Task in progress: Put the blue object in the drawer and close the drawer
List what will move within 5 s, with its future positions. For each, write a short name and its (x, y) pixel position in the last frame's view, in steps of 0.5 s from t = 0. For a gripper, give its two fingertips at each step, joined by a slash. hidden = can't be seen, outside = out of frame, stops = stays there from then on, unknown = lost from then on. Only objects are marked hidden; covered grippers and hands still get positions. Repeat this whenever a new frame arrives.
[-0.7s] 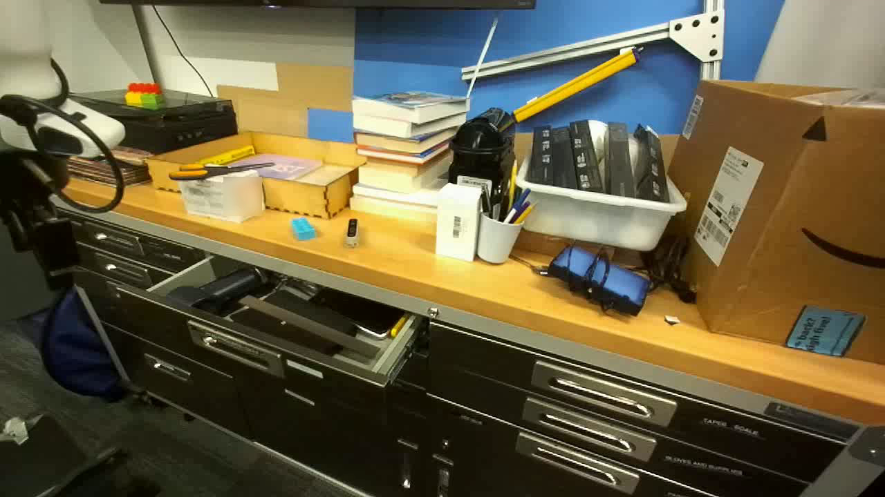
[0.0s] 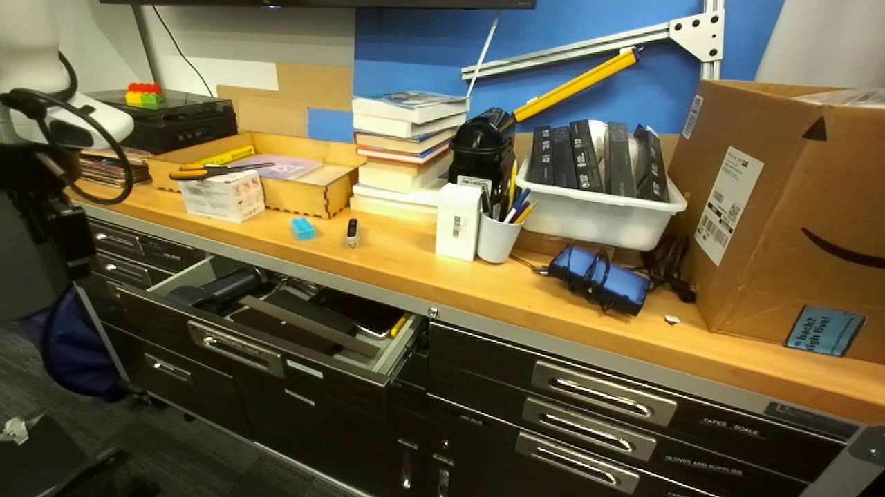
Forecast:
blue toy block: (303, 229) (303, 229) (303, 229) (303, 229) (303, 229) (304, 228) (305, 226) (304, 227) (293, 237) (283, 248) (269, 281)
gripper: (81, 276)/(49, 243) (198, 223)/(167, 201) (257, 209)/(234, 194) (278, 200)/(258, 187) (282, 215)/(264, 201) (295, 229)/(278, 213) (319, 230)/(302, 217) (316, 227)/(304, 216) (312, 229)/(303, 217) (294, 250)/(288, 234) (265, 287)/(261, 266)

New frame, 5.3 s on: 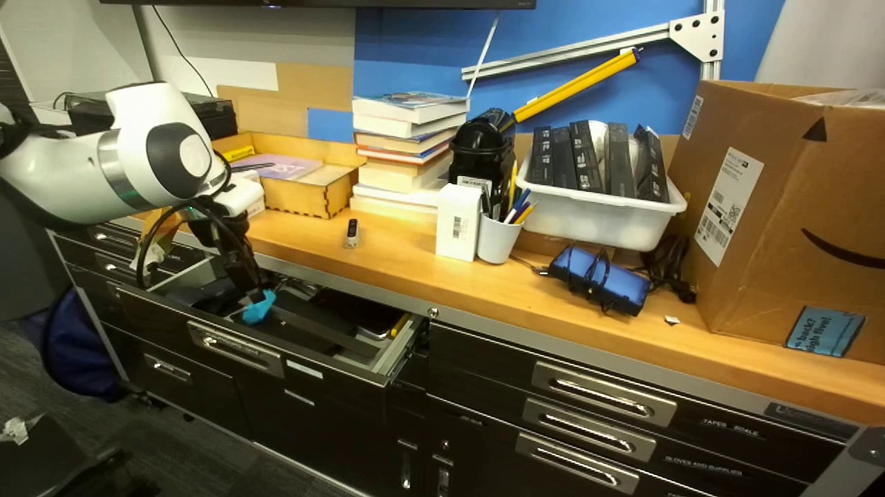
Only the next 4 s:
blue toy block: (259, 306) (271, 309) (270, 311) (264, 316) (267, 314) (286, 298) hidden hidden hidden
black drawer with silver handle: (272, 329) (272, 329) (269, 332) (264, 337) (267, 335) (285, 321) (308, 311) (315, 308) (315, 308)
gripper: (260, 298)/(256, 275) (258, 304)/(254, 278) (230, 347)/(217, 319) (238, 354)/(216, 326) (233, 375)/(205, 351) (257, 363)/(235, 337) (292, 327)/(277, 304) (294, 316)/(281, 294) (281, 262)/(266, 242)

